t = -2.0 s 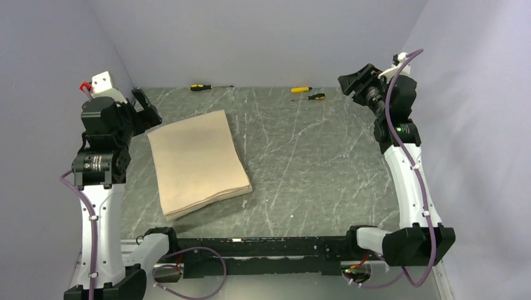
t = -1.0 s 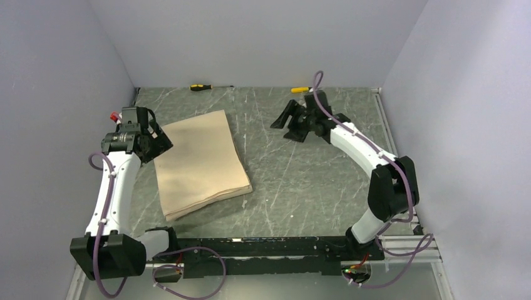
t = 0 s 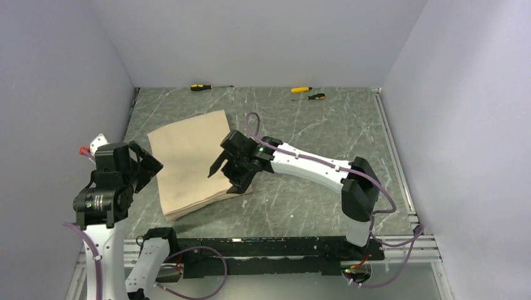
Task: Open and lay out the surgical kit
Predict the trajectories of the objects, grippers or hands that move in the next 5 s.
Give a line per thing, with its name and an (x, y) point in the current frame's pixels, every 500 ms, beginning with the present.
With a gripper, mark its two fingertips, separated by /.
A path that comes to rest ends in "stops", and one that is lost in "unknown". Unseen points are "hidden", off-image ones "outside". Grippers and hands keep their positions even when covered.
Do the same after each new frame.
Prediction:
beige cloth-wrapped surgical kit: (198, 164) (198, 164) (198, 163) (197, 162) (199, 160) (211, 155) (222, 149) (222, 149) (222, 149) (224, 149) (238, 146)
robot's left gripper: (134, 183)/(156, 162) (140, 184)/(160, 163) (144, 184)/(163, 163) (144, 184)/(164, 163) (146, 182)/(165, 161) (153, 168)/(172, 148) (166, 149)/(185, 133) (168, 138)/(190, 129) (174, 129)/(195, 125) (174, 126)/(194, 122) (184, 116)/(201, 110)
robot's right gripper: (210, 177)/(228, 191) (214, 185)/(231, 199) (224, 184)/(234, 195) (229, 185)/(230, 185) (236, 179)/(236, 180) (260, 160)/(260, 160) (271, 147)/(272, 147) (266, 147)/(284, 152) (262, 153)/(275, 159) (266, 154)/(267, 155) (281, 140)/(283, 141)

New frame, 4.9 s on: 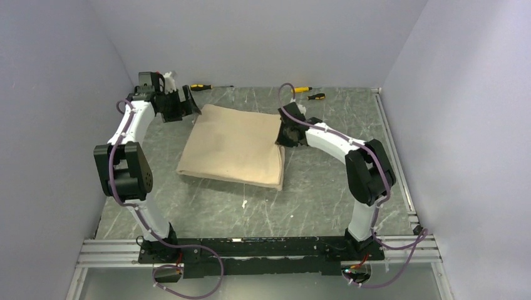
beige cloth-wrapped surgical kit: (236, 147) (257, 138) (268, 130) (276, 122) stops
robot's left gripper: (182, 119)/(200, 113) (194, 120)/(208, 110) (211, 123)/(223, 112) (212, 117)/(223, 107) (206, 106)/(219, 97) (225, 101)/(238, 92) (243, 104)/(256, 95) (249, 107)/(261, 98) (251, 107)/(263, 97) (264, 111)/(274, 101) (272, 113)/(279, 104)
robot's right gripper: (279, 142)/(281, 143) (295, 128)/(298, 128) (304, 118)/(306, 118) (313, 109)/(317, 110) (318, 101)/(334, 105) (321, 131)/(333, 137) (322, 137)/(328, 142) (320, 138)/(331, 147) (322, 138)/(327, 143) (315, 130)/(315, 130) (278, 128)/(278, 128)

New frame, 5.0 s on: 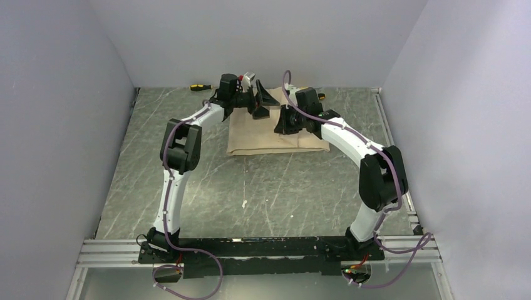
beige cloth-wrapped surgical kit: (278, 121) (278, 121) (278, 121) (268, 120) (245, 119) (234, 121) (229, 123) (226, 123) (223, 123) stops
robot's left gripper: (273, 114)/(280, 104) (273, 117)/(279, 109) (276, 112)/(276, 112) (243, 105)/(243, 105) (179, 108)/(179, 108) (147, 100)/(147, 100) (140, 106)/(140, 106) (137, 106)/(137, 106) (129, 110)/(129, 110) (115, 106)/(132, 112) (114, 104)/(136, 105)
robot's right gripper: (276, 130)/(276, 130) (272, 134)/(272, 134) (267, 136)/(276, 133) (292, 113)/(307, 114) (296, 119)/(311, 122) (306, 117)/(326, 123) (306, 118)/(326, 122) (296, 118)/(313, 123) (290, 117)/(306, 122) stops

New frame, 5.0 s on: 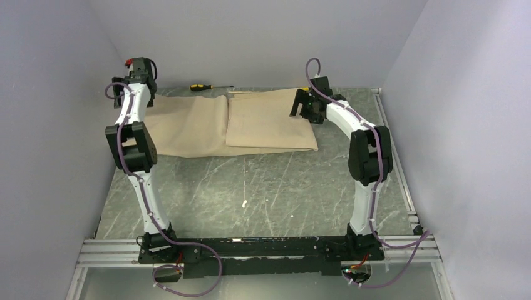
beige cloth-wrapped surgical kit: (220, 123) (220, 123) (220, 123) (220, 123) (220, 123) (228, 123) (230, 123) (231, 123) (232, 123) (230, 123) (225, 123)
robot's left gripper: (115, 108)/(137, 108) (120, 155)/(134, 140) (121, 153)/(129, 140) (120, 147)/(125, 138) (126, 151)/(129, 145) (138, 117)/(138, 117) (147, 105)/(147, 105) (163, 100)/(163, 100) (168, 96)/(168, 96) (164, 111)/(164, 111) (136, 128)/(136, 128)

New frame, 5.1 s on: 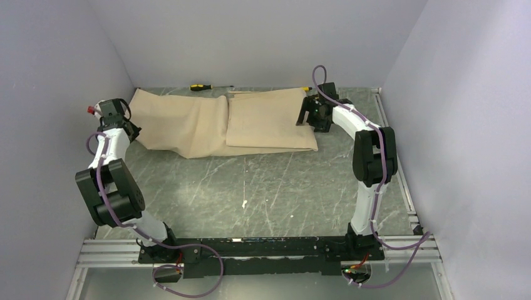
robot's left gripper: (132, 136)/(132, 136) (122, 157)/(134, 143) (130, 157)/(144, 141) (121, 156)/(129, 149) (141, 127)/(156, 116) (151, 148)/(164, 138) (135, 148)/(149, 140) (131, 146)/(147, 138) (131, 146)/(146, 138) (127, 147)/(141, 139) (127, 147)/(141, 139)
robot's right gripper: (298, 124)/(315, 130) (299, 123)/(317, 130) (298, 123)/(315, 130) (298, 121)/(315, 128) (298, 122)/(316, 128) (300, 124)/(317, 128) (263, 123)/(282, 117) (228, 147)/(240, 131) (235, 145)/(245, 129) (238, 137)/(243, 129) (249, 125)/(249, 125)

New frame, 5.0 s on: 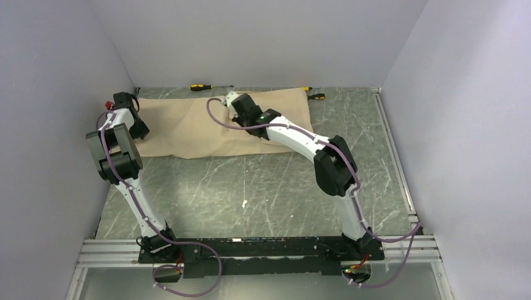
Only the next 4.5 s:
beige cloth-wrapped surgical kit: (219, 125) (232, 126) (244, 126) (253, 127) stops
robot's left gripper: (127, 147)/(141, 139) (127, 147)/(141, 139) (126, 147)/(141, 138) (127, 145)/(142, 136) (139, 130)/(155, 122) (131, 115)/(148, 107) (132, 111)/(151, 103) (147, 102)/(162, 93) (137, 104)/(152, 98) (133, 103)/(147, 98)
robot's right gripper: (253, 123)/(253, 123) (352, 114)/(353, 114) (369, 120)/(390, 120) (338, 126)/(357, 129) (343, 141)/(360, 146) (351, 149)/(366, 155) (356, 127)/(372, 135) (345, 114)/(356, 121) (338, 114)/(348, 120) (334, 119)/(344, 124)

